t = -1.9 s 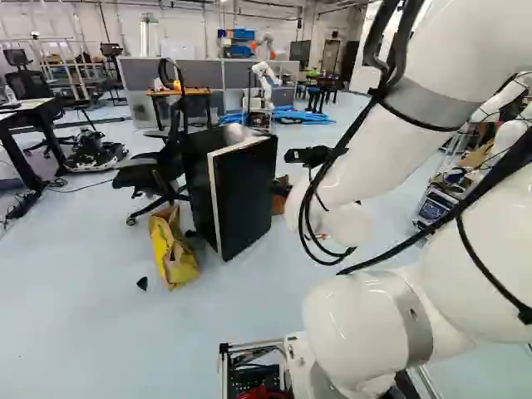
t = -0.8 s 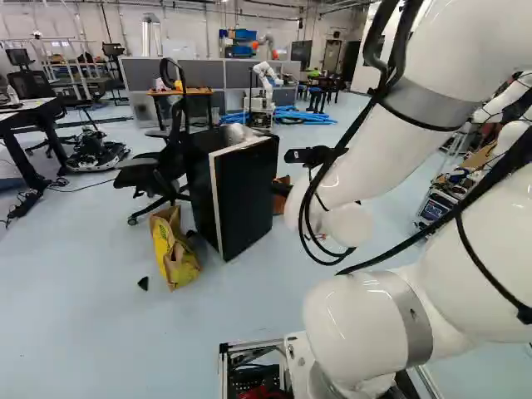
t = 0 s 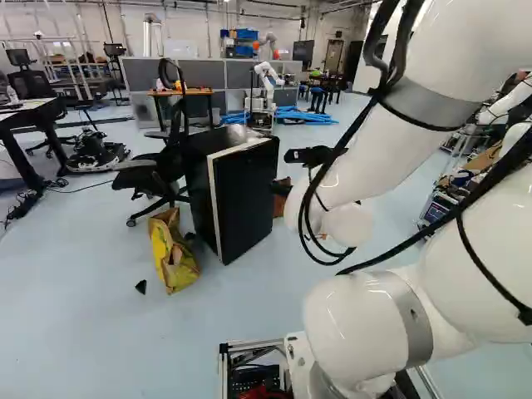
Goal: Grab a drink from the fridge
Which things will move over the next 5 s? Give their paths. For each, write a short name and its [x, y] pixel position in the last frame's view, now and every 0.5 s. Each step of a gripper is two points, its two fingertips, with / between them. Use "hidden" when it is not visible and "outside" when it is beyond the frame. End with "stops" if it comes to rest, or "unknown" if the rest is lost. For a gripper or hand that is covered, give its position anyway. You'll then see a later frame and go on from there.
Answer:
black mini fridge door: [247, 199] [251, 200] [264, 202] [277, 205] [292, 209] [304, 212] [310, 216] [316, 218] stops

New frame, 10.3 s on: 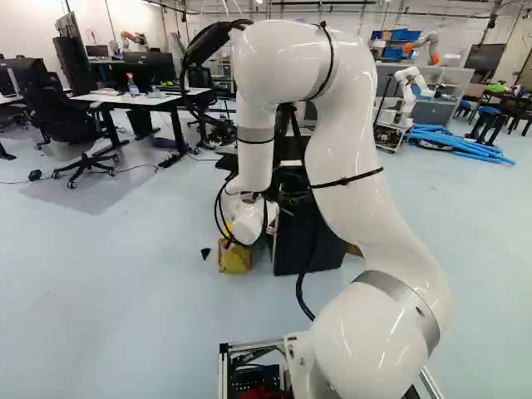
robot's right gripper: [280, 178]/[310, 186] [280, 176]/[310, 186] [281, 174]/[309, 186] [280, 172]/[308, 184] [280, 171]/[307, 183] [282, 171]/[308, 184] [284, 170]/[309, 184] [286, 171]/[311, 185] [288, 172]/[313, 187] [291, 174]/[316, 189] [295, 177]/[320, 194]

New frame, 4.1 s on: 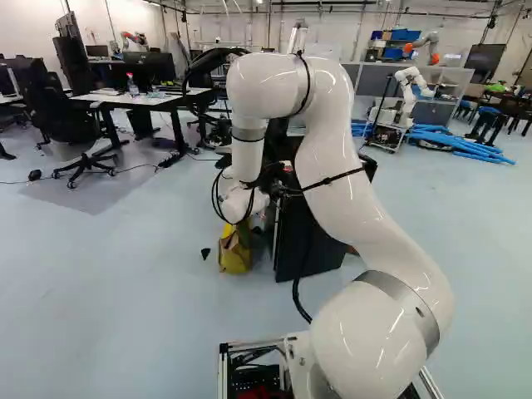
black mini fridge door: [319, 222] [320, 224] [321, 226] [322, 228] [323, 232] [326, 236] [329, 240] [333, 244] [339, 248] [345, 250] [352, 253]
robot's right gripper: [289, 172]/[313, 187] [292, 174]/[316, 190] [296, 178]/[321, 194] [301, 182]/[326, 199] [307, 187]/[332, 206] [313, 193]/[339, 213] [320, 195]/[347, 217] [328, 201]/[356, 225] [345, 208]/[370, 236] [359, 212]/[377, 244] [370, 214]/[381, 248]

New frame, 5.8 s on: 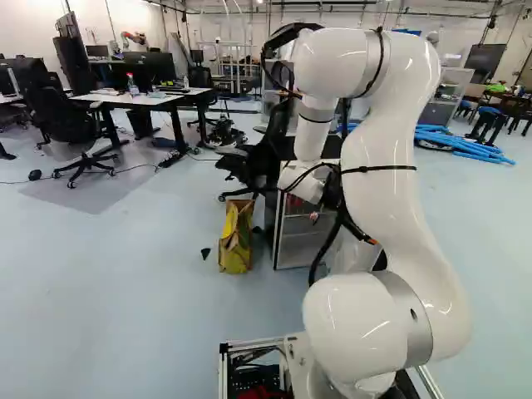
black mini fridge door: [365, 255] [375, 255] [384, 253] [392, 249] [398, 245] [402, 242] stops
robot's right gripper: [386, 209]/[387, 242] [397, 208]/[393, 239] [406, 208]/[397, 238] [414, 208]/[402, 237] [426, 208]/[409, 235] [434, 207]/[415, 234] [432, 203]/[422, 232] [422, 192]/[429, 224] [405, 183]/[425, 212] [385, 176]/[414, 201] [368, 173]/[403, 193]

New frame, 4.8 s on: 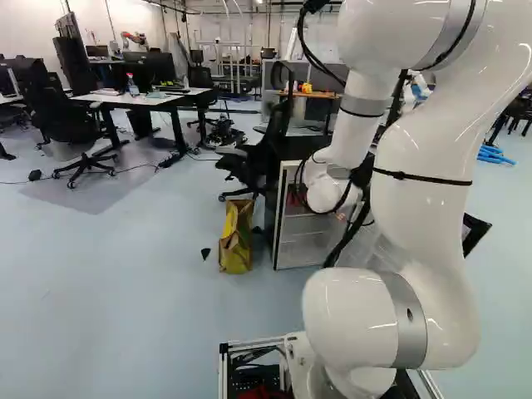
robot's right gripper: [373, 174]/[406, 196] [363, 171]/[399, 189] [354, 172]/[390, 185] [344, 176]/[379, 185] [336, 181]/[369, 188] [320, 187]/[350, 190] [312, 193]/[341, 195] [310, 198]/[337, 200] [309, 204]/[336, 206] [307, 207]/[333, 209] [301, 207]/[326, 208]

